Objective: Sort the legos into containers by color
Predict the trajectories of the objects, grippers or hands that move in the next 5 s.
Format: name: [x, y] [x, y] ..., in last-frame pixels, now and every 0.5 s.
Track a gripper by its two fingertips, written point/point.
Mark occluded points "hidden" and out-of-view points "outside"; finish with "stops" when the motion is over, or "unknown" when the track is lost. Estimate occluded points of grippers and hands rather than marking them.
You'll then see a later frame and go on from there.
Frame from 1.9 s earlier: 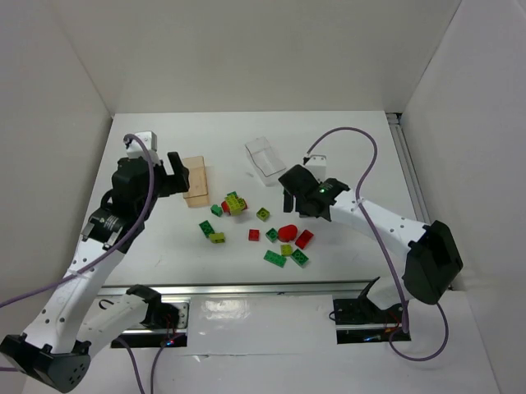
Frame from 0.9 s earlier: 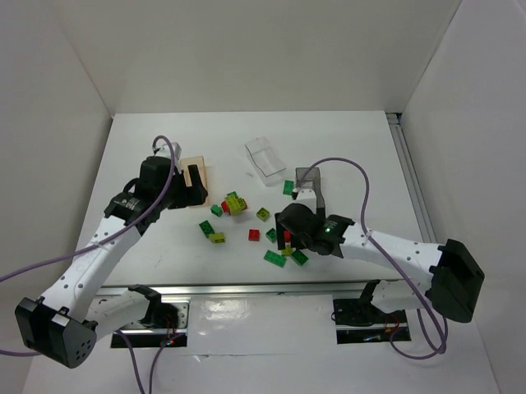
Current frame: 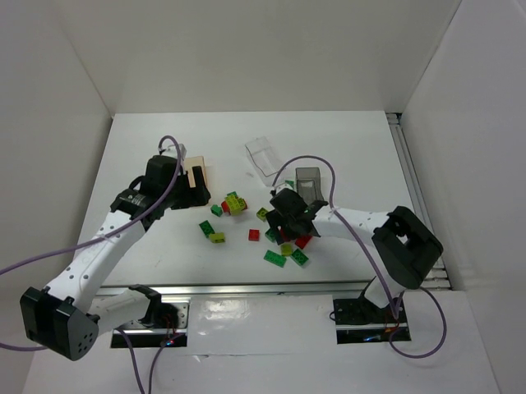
rounded red brick: [287, 233] hidden hidden [311, 192] [311, 200] [311, 201] hidden hidden [311, 201] stops
rectangular red brick: [304, 239] [304, 239] [304, 239] [304, 239] [304, 239] [304, 239] [300, 240] [303, 207] [309, 192] hidden [307, 181]
robot's right gripper: [280, 237]/[300, 228] [272, 218]/[291, 210] [310, 177]/[330, 179] [303, 178]/[325, 180] [306, 186]/[329, 188] [294, 230]/[320, 235] [297, 235]/[307, 238] [296, 201]/[306, 204] [312, 177]/[325, 180] [296, 201]/[323, 202] [286, 258]/[311, 252]

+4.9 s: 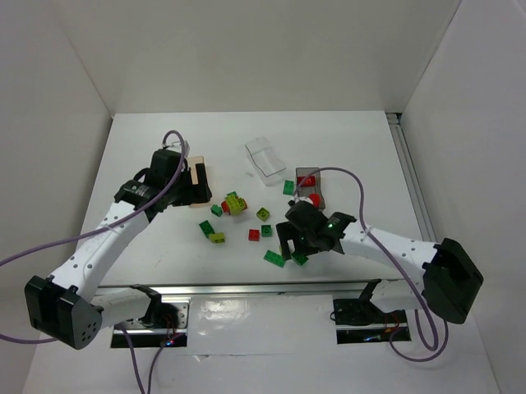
medium green brick: [300, 258] [301, 256] hidden hidden [262, 160] stops
oblong lime brick: [217, 237] [217, 237] [217, 237] [217, 237] [217, 237] [217, 237] [217, 238] [216, 238] [199, 202] [192, 184] [196, 187]
robot's left gripper: [182, 196]/[209, 194] [182, 196]/[209, 194] [183, 198]/[209, 195] [179, 198]/[206, 194] [185, 210]/[210, 204] [202, 237]/[225, 231] [204, 242]/[223, 234] [209, 239]/[222, 234] [190, 197]/[203, 191] [181, 185]/[201, 176] [177, 173]/[202, 162]
robot's right gripper: [284, 255]/[310, 249] [295, 258]/[311, 254] [288, 235]/[298, 233] [265, 156]/[275, 155] [261, 150]/[279, 149] [282, 168]/[305, 169] [290, 183]/[315, 185] [291, 183]/[316, 186] [281, 191]/[307, 191] [266, 242]/[290, 234] [261, 257]/[284, 247]

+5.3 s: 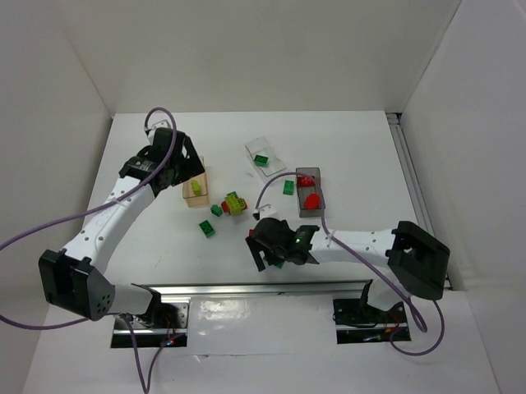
long flat green brick: [274, 260] [274, 260] [274, 260] hidden [267, 250] [267, 198] [268, 166] [269, 175] stops
oblong green brick: [206, 228] [206, 228] [206, 228] [206, 228] [206, 228] [206, 228] [206, 228] [205, 218] [217, 186] [252, 151] [263, 153]
robot's left gripper: [173, 179]/[198, 168] [174, 182]/[199, 171] [178, 184]/[203, 174] [181, 186]/[207, 177] [182, 192]/[207, 183] [185, 219]/[209, 210] [192, 227]/[212, 220] [203, 230]/[208, 228] [216, 166]/[223, 164] [248, 151]/[261, 148] [244, 156]/[264, 152]
robot's right gripper: [258, 261]/[280, 250] [257, 254]/[279, 245] [266, 260]/[288, 251] [261, 260]/[274, 253] [266, 255]/[275, 250] [263, 166]/[273, 164] [264, 150]/[276, 149] [273, 149]/[290, 147] [293, 168]/[311, 168] [283, 209]/[300, 208] [273, 233]/[292, 230]

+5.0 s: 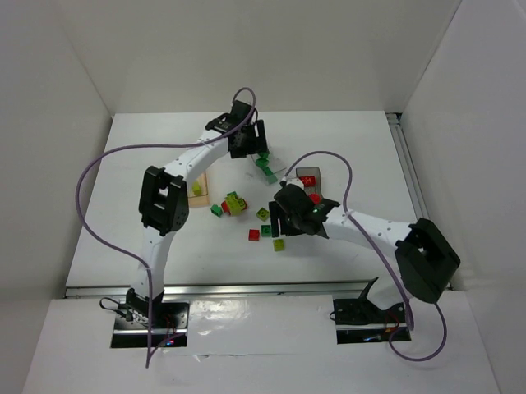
flat square lime brick: [279, 245] [279, 245] hidden hidden [196, 179] [197, 171] hidden hidden hidden hidden [197, 171]
robot's left gripper: [246, 155]/[266, 151] [227, 136]/[249, 131] [200, 140]/[222, 133] [146, 161]/[166, 148] [133, 171]/[154, 156] [187, 199]/[206, 190] [204, 208]/[222, 200] [206, 214]/[222, 206] [209, 216]/[222, 209] [212, 210]/[216, 207] [222, 152]/[227, 150]
robot's right gripper: [273, 231]/[293, 229] [272, 244]/[286, 241] [261, 225]/[271, 222] [205, 180]/[214, 177] [191, 180]/[212, 172] [249, 163]/[268, 160] [264, 221]/[283, 219] [259, 228]/[274, 227] [270, 223]/[279, 223] [276, 161]/[285, 162] [266, 154]/[284, 155]

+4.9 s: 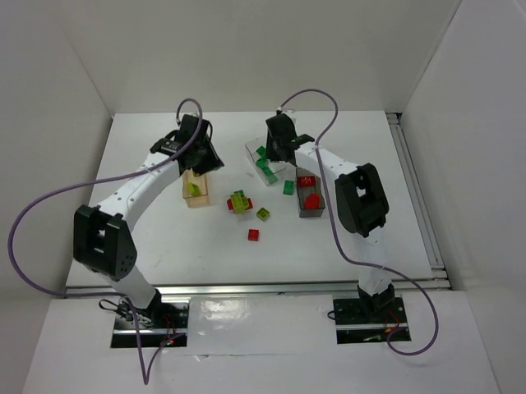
square lime brick: [263, 214] [263, 214] [263, 214] [263, 214] [266, 212] hidden hidden [196, 180] stops
robot's left gripper: [215, 168]/[220, 166] [243, 146]/[248, 144] [248, 150]/[267, 144] [204, 152]/[226, 144] [177, 168]/[198, 158] [143, 173]/[163, 159] [128, 176]/[151, 161] [136, 179]/[158, 165] [174, 183]/[197, 174] [194, 176]/[218, 171] [215, 190]/[239, 190]
robot's right gripper: [270, 154]/[281, 154] [304, 149]/[325, 154] [307, 172]/[328, 177] [255, 216]/[279, 209] [260, 211]/[269, 209] [232, 179]/[242, 176] [187, 172]/[200, 167] [219, 191]/[239, 185] [247, 231]/[270, 229] [257, 226]/[267, 226] [301, 184]/[311, 186]

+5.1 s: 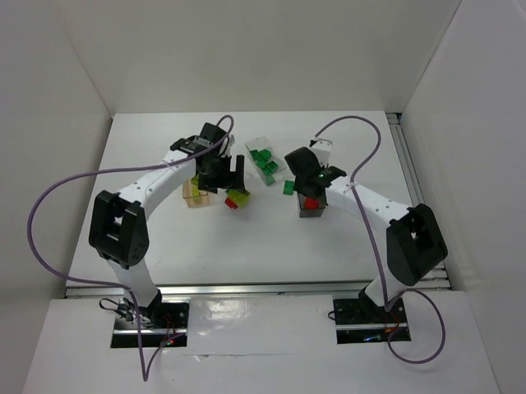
lime, red and green brick stack: [237, 197] [237, 197] [237, 197] [236, 197] [245, 186] [256, 190] [259, 191] [260, 195] [267, 206] [267, 205] [263, 204]
curved lime brick: [240, 197] [240, 197] [240, 197] [240, 196] [248, 182] [255, 181] hidden hidden [237, 174] [214, 183] [201, 188]
robot's left gripper: [218, 192]/[242, 192] [227, 197]/[250, 200] [235, 192]/[253, 196] [236, 193]/[248, 196] [246, 178]/[253, 179] [254, 179]/[259, 180] [259, 181]/[264, 182] [258, 182]/[262, 182] [226, 168]/[231, 167] [190, 176]/[201, 174] [207, 173]/[229, 173]
robot's right gripper: [304, 184]/[314, 186] [300, 179]/[321, 184] [289, 181]/[310, 185] [289, 180]/[310, 184] [285, 187]/[306, 189] [262, 204]/[279, 193] [256, 198]/[270, 187] [257, 195]/[266, 189] [265, 203]/[274, 198] [265, 203]/[274, 198] [256, 198]/[264, 193]

